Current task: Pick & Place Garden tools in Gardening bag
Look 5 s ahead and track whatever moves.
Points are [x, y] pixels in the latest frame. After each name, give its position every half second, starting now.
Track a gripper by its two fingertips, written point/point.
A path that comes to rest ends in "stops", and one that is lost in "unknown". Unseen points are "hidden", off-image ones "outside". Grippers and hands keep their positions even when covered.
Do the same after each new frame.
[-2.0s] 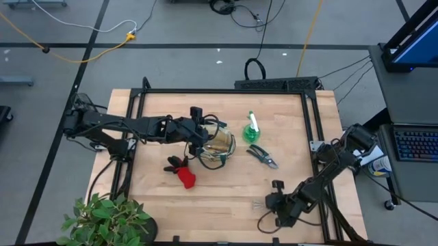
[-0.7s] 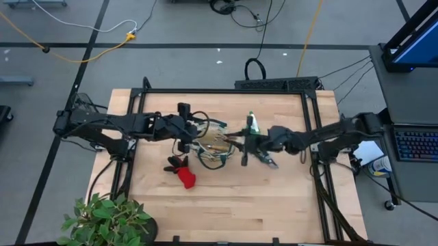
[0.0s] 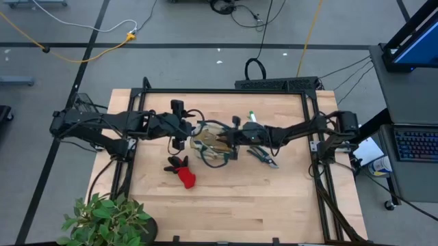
canvas gardening bag: [210, 143] [214, 145] [214, 145] [218, 147] [222, 149] [223, 150] stops
small hand rake: [216, 139] [214, 143] [214, 146] [218, 149] [222, 152] [223, 154] [224, 155] [224, 155] [224, 155] [224, 155] hidden
robot's left gripper: [195, 115]/[195, 126] [194, 116]/[195, 127] [194, 116]/[195, 127] [194, 116]/[195, 127] [194, 116]/[195, 127] [194, 116]/[195, 127] [206, 139]/[203, 150] [214, 151]/[211, 161] [212, 153]/[210, 158] [210, 155]/[210, 155] [208, 155]/[208, 156]
robot's right gripper: [216, 138]/[216, 135] [219, 144]/[219, 140] [217, 146]/[217, 137] [218, 142]/[218, 132] [223, 146]/[223, 137] [224, 148]/[224, 140] [225, 148]/[225, 140] [225, 147]/[225, 140] [225, 147]/[225, 140] [224, 146]/[225, 135] [224, 144]/[225, 133]

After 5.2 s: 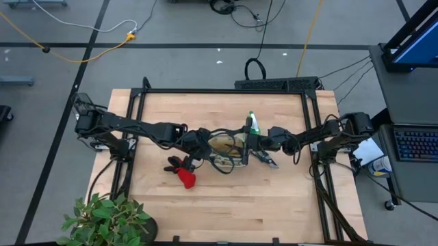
canvas gardening bag: [227, 150] [228, 152] [230, 154] [231, 158] [231, 159] stops
green spray bottle: [251, 130] [251, 130] [251, 130] [251, 130] [251, 130] [252, 129] [253, 126] [247, 131] [240, 148] [240, 162] [241, 167]
robot's left gripper: [207, 155]/[206, 156] [206, 155]/[206, 156] [205, 153]/[205, 154] [213, 152]/[212, 155] [214, 151]/[211, 159] [209, 138]/[207, 146] [202, 129]/[201, 137] [201, 129]/[201, 137] [204, 129]/[203, 138] [210, 148]/[207, 156] [214, 148]/[210, 156]
robot's right gripper: [224, 143]/[226, 132] [228, 140]/[229, 129] [231, 142]/[232, 128] [239, 136]/[242, 123] [249, 120]/[256, 111] [248, 121]/[255, 113] [252, 118]/[253, 116] [249, 117]/[250, 115] [249, 148]/[248, 145] [242, 159]/[242, 156] [242, 161]/[242, 159]

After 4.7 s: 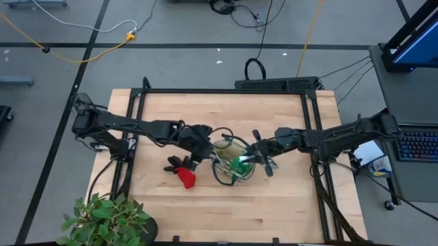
robot's left gripper: [213, 149]/[210, 157] [214, 149]/[211, 155] [211, 152]/[211, 152] [209, 147]/[209, 148] [210, 144]/[210, 145] [210, 142]/[210, 144] [211, 142]/[208, 149] [201, 144]/[198, 155] [190, 166]/[186, 177] [187, 171]/[183, 181] [186, 178]/[185, 180]

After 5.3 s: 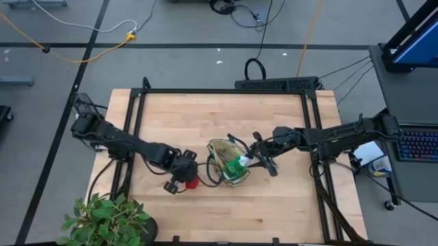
red and black glove: [185, 174] [200, 166] [215, 159] [226, 154] [224, 154] [223, 154] [225, 150] [226, 153] stops
robot's left gripper: [189, 176]/[189, 177] [202, 161]/[201, 163] [225, 151]/[224, 153] [225, 158]/[224, 159] [220, 158]/[219, 160] [222, 155]/[221, 157] [225, 148]/[223, 154] [225, 149]/[221, 158] [227, 154]/[224, 160] [226, 160]/[226, 160] [228, 161]/[228, 161]

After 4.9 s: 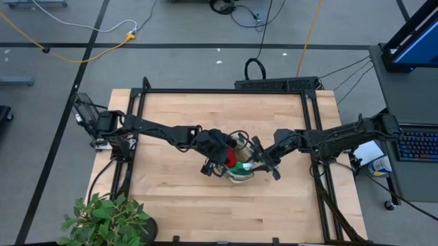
robot's left gripper: [228, 161]/[228, 162] [227, 154]/[226, 157] [216, 136]/[215, 142] [210, 133]/[209, 140] stops
robot's right gripper: [248, 171]/[244, 164] [247, 170]/[243, 163] [251, 156]/[250, 148] [260, 150]/[263, 144] [262, 155]/[264, 151] [260, 154]/[262, 150] [259, 152]/[259, 152] [255, 155]/[256, 151] [254, 156]/[256, 151] [256, 154]/[257, 152] [257, 151]/[258, 149]

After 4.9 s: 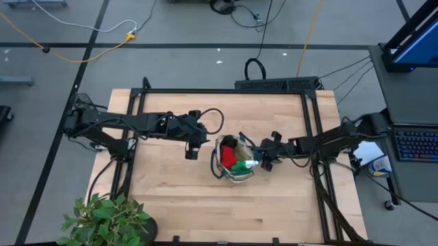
pruning shears: [266, 154] [259, 145] [243, 135] [233, 140] [230, 143] [230, 144] [230, 145] [231, 145] [232, 147] [234, 150] [236, 150]
robot's left gripper: [210, 133]/[209, 140] [210, 133]/[209, 140] [210, 133]/[209, 139] [214, 133]/[214, 139] [218, 139]/[216, 145] [219, 140]/[216, 145] [219, 145]/[217, 149] [218, 145]/[218, 147] [221, 147]/[221, 148] stops
robot's right gripper: [256, 151]/[257, 149] [264, 127]/[265, 125] [239, 125]/[240, 122] [226, 135]/[227, 133] [226, 135]/[227, 133] [225, 137]/[226, 136] [224, 141]/[225, 139] [224, 141]/[226, 137] [227, 147]/[228, 141] [228, 147]/[229, 140] [232, 144]/[233, 138]

